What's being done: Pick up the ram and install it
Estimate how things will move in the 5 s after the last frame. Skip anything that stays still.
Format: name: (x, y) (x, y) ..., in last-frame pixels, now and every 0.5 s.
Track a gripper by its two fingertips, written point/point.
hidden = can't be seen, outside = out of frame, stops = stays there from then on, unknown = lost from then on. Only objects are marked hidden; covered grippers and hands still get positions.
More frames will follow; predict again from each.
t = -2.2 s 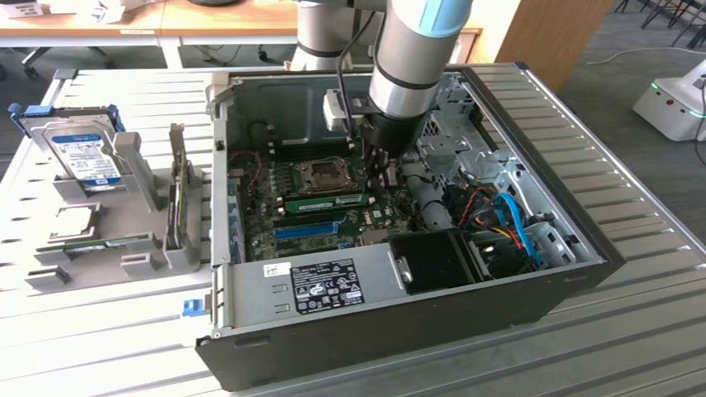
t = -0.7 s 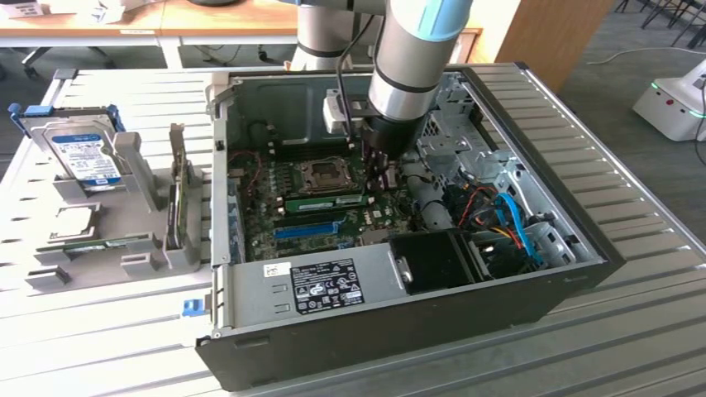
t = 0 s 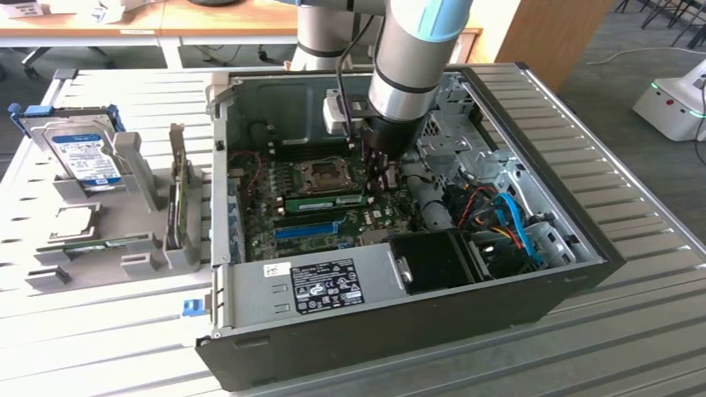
black robot gripper: (366, 196)/(365, 191) (366, 197)/(365, 191) (366, 197)/(365, 191) (367, 194)/(366, 189) (367, 192)/(366, 187) (367, 189)/(366, 183) (367, 186)/(366, 181) (367, 186)/(366, 181) (362, 186)/(361, 181) (352, 187)/(351, 182) (338, 189)/(337, 184)

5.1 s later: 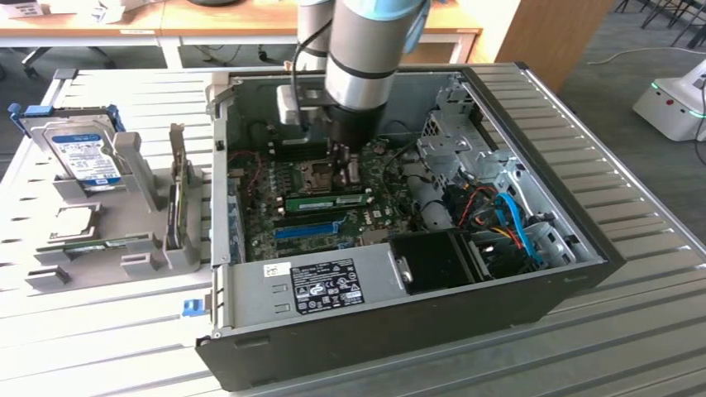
black robot gripper: (335, 190)/(334, 184) (319, 190)/(318, 185) (307, 191)/(305, 185) (306, 192)/(305, 186) (306, 193)/(304, 187) (306, 195)/(304, 189) (306, 196)/(304, 191) stops

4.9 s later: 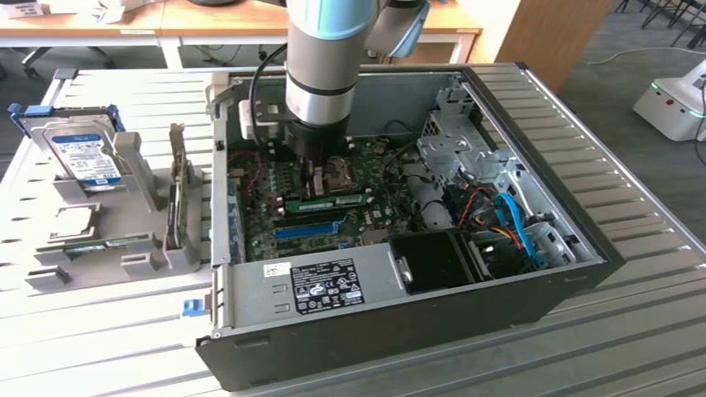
black robot gripper: (306, 201)/(304, 195) (306, 201)/(304, 196) (306, 202)/(304, 196) (306, 202)/(304, 196) (306, 200)/(304, 195) (306, 197)/(304, 192) (305, 191)/(304, 186) (305, 183)/(304, 177) (304, 176)/(303, 170) (303, 170)/(302, 164) (302, 164)/(302, 159)

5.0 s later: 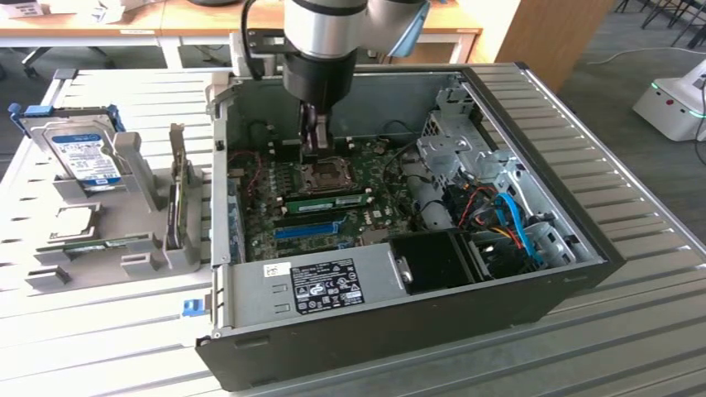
black robot gripper: (302, 164)/(302, 159) (302, 162)/(302, 156) (305, 160)/(305, 154) (313, 159)/(313, 153) (321, 158)/(321, 152) (329, 157)/(329, 151) stops

